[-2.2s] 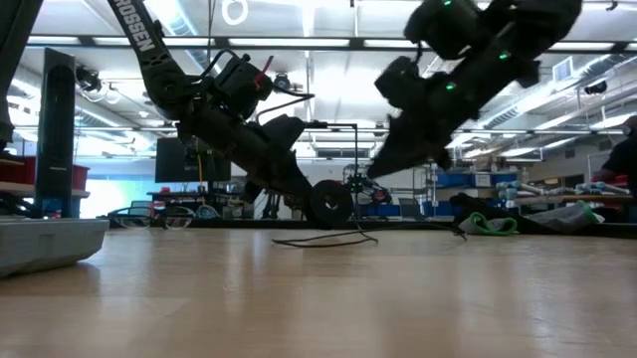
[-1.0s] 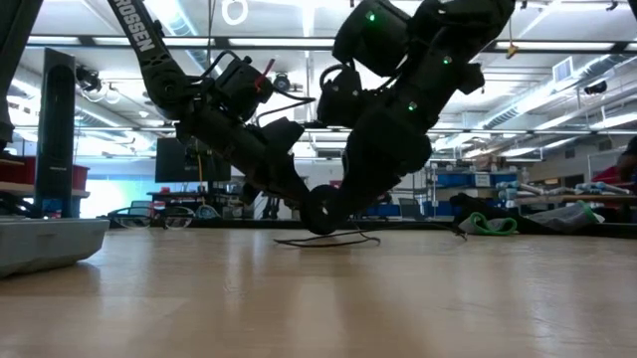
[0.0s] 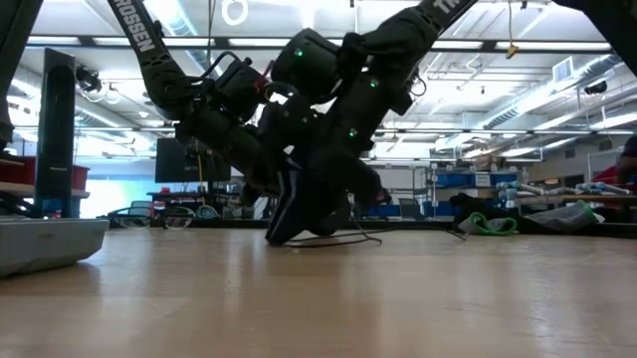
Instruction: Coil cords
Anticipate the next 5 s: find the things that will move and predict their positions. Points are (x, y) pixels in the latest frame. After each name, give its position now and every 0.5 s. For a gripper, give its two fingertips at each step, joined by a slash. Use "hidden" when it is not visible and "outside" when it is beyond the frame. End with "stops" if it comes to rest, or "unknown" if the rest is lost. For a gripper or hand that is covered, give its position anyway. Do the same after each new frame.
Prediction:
black spool: (325, 211) (325, 211) (325, 210) (325, 208) (330, 199) (335, 189) (338, 186) (335, 190) (333, 195) (331, 199) (330, 202)
thin black cord: (358, 236) (372, 228) (375, 225) (376, 223) (395, 220) (413, 217) (429, 219) (442, 226) (455, 234) (461, 237) (462, 238)
robot's left gripper: (315, 201)/(315, 201) (314, 202)/(314, 202) (316, 200)/(316, 200) (315, 200)/(315, 200) (317, 198)/(317, 198) (326, 181)/(326, 181) (328, 176)/(328, 176) (332, 169)/(332, 169) (325, 184)/(325, 184) (317, 197)/(317, 197) (317, 197)/(317, 197)
robot's right gripper: (288, 268)/(282, 262) (307, 232)/(307, 232) (318, 183)/(318, 183) (324, 178)/(324, 178) (336, 177)/(336, 177) (360, 168)/(360, 168) (417, 163)/(417, 163) (458, 181)/(458, 181) (358, 240)/(358, 240) (371, 187)/(371, 187) (451, 131)/(451, 131)

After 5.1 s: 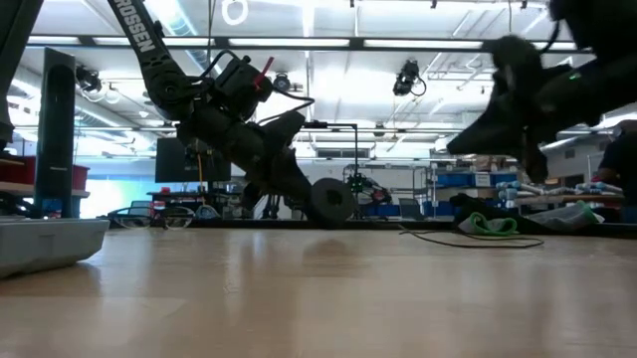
thin black cord: (463, 238) (463, 238) (463, 238) (464, 236) (436, 226) (394, 212) (365, 211) (373, 236) (379, 239) stops
robot's left gripper: (318, 196)/(318, 196) (319, 194)/(319, 194) (318, 195)/(318, 195) (320, 192)/(320, 192) (329, 176)/(329, 176) (329, 175)/(329, 175) (320, 192)/(320, 192) (315, 199)/(315, 199) (315, 200)/(315, 200) stops
robot's right gripper: (448, 150)/(448, 150) (433, 208)/(434, 209) (431, 240)/(435, 245) (441, 251)/(443, 249) (420, 234)/(420, 234) (353, 184)/(353, 184) (307, 154)/(307, 154) (323, 152)/(323, 152) (424, 189)/(424, 189) (394, 194)/(394, 194) (370, 240)/(373, 239)

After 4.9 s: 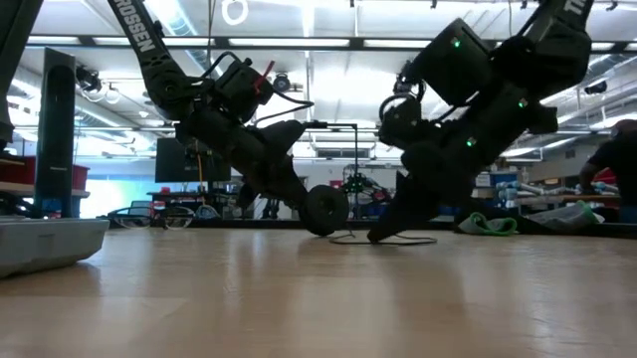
black spool: (324, 211) (324, 211) (324, 211) (324, 211) (325, 210) (329, 205) (330, 203) (330, 201) (332, 198) (338, 188) (334, 179)
thin black cord: (379, 239) (384, 240) (386, 240) (386, 240) (381, 238) (358, 231) (357, 214) (360, 188) (367, 186) (381, 200) (406, 212)
robot's left gripper: (312, 203)/(312, 203) (312, 203)/(312, 203) (312, 203)/(312, 203) (312, 203)/(312, 203) (312, 203)/(312, 203) (317, 197)/(317, 197) (316, 198)/(316, 198) (314, 200)/(314, 200) (321, 191)/(321, 191) (326, 182)/(326, 182) (328, 160)/(328, 160)
robot's right gripper: (372, 239)/(374, 238) (371, 241)/(373, 241) (369, 237)/(374, 241) (389, 252)/(390, 251) (384, 273)/(384, 273) (315, 212)/(315, 212) (314, 184)/(314, 184) (339, 157)/(339, 157) (341, 165)/(341, 165) (341, 166)/(341, 166) (427, 229)/(427, 229)

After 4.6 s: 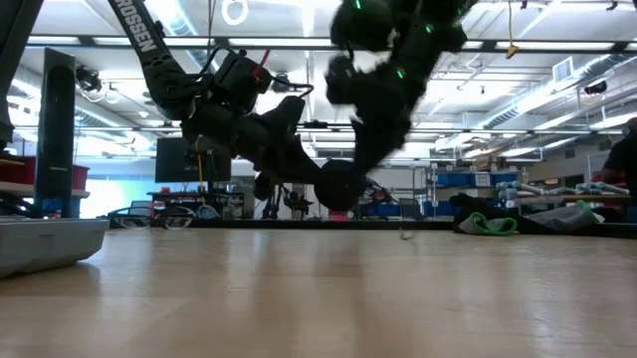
black spool: (339, 185) (333, 178) (327, 182) (325, 184) (325, 183) (325, 183) (328, 177) (331, 169) (333, 161) (333, 154) (325, 172)
thin black cord: (384, 204) (412, 215) (428, 199) (420, 199) (407, 204) (394, 210) (415, 219) (446, 230) (453, 234) (426, 228) (396, 228)
robot's left gripper: (328, 179)/(328, 179) (324, 162)/(324, 162) (315, 177)/(315, 177) (318, 170)/(318, 170) (323, 161)/(323, 161) (315, 175)/(315, 175) (316, 173)/(316, 173) (315, 171)/(315, 171) (321, 151)/(321, 151) (322, 150)/(322, 150) (315, 167)/(315, 167)
robot's right gripper: (349, 182)/(349, 182) (432, 216)/(432, 216) (437, 175)/(437, 175) (449, 194)/(449, 194) (374, 199)/(374, 199) (313, 187)/(313, 187) (429, 216)/(429, 216) (467, 245)/(467, 245) (454, 249)/(454, 249) (346, 201)/(346, 201) (313, 170)/(313, 170)

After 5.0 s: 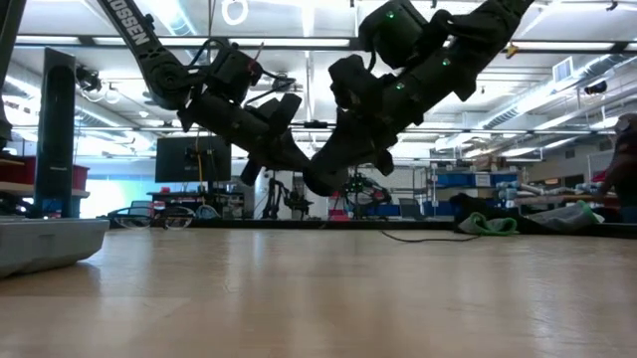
black spool: (325, 172) (320, 182) (322, 179) (325, 173) (324, 162) (315, 174) (307, 189) (303, 195) (297, 201) (291, 207) (290, 209)
thin black cord: (396, 228) (371, 193) (400, 208) (426, 219) (429, 226) (421, 230) (412, 230) (404, 229) (401, 226) stops
robot's left gripper: (315, 167)/(315, 167) (311, 175)/(311, 175) (309, 178)/(309, 178) (319, 160)/(319, 160) (324, 148)/(324, 148) (318, 163)/(318, 163) (314, 176)/(314, 176) (312, 180)/(312, 180) (304, 186)/(304, 186) (294, 196)/(294, 196) (297, 193)/(297, 193)
robot's right gripper: (313, 170)/(313, 170) (325, 144)/(325, 144) (362, 165)/(362, 165) (400, 203)/(400, 203) (401, 219)/(401, 219) (330, 214)/(330, 214) (332, 211)/(332, 211) (325, 200)/(325, 200) (329, 208)/(330, 208) (340, 213)/(346, 215) (353, 181)/(359, 185)

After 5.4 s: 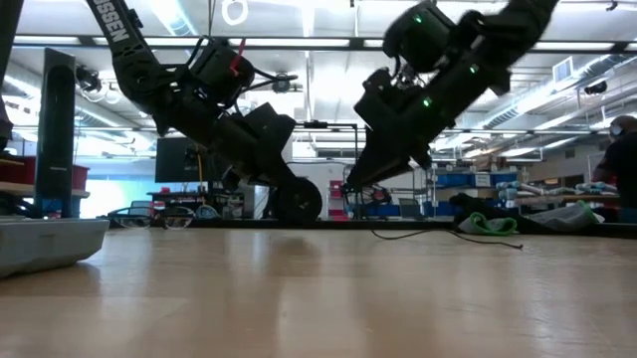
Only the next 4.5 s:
black spool: (298, 201) (313, 181) (313, 174) (298, 191) (289, 203) (285, 209) (283, 211) (283, 210) (285, 207) (287, 206)
thin black cord: (400, 226) (414, 228) (388, 228) (364, 229) (353, 227) (348, 224) (364, 218) (369, 221) (383, 227) (378, 224)
robot's left gripper: (301, 186)/(301, 186) (314, 166)/(314, 166) (317, 156)/(317, 156) (307, 179)/(307, 179) (301, 191)/(301, 191) (298, 196)/(299, 196) (298, 197)/(298, 197) (298, 198)/(298, 198) (301, 195)/(301, 195) (303, 193)/(303, 193)
robot's right gripper: (349, 183)/(356, 185) (360, 194)/(360, 194) (311, 213)/(311, 213) (275, 184)/(275, 184) (278, 178)/(278, 178) (285, 177)/(288, 180) (301, 191)/(305, 193) (326, 199)/(329, 201) (328, 212)/(331, 214) (316, 201)/(319, 203)

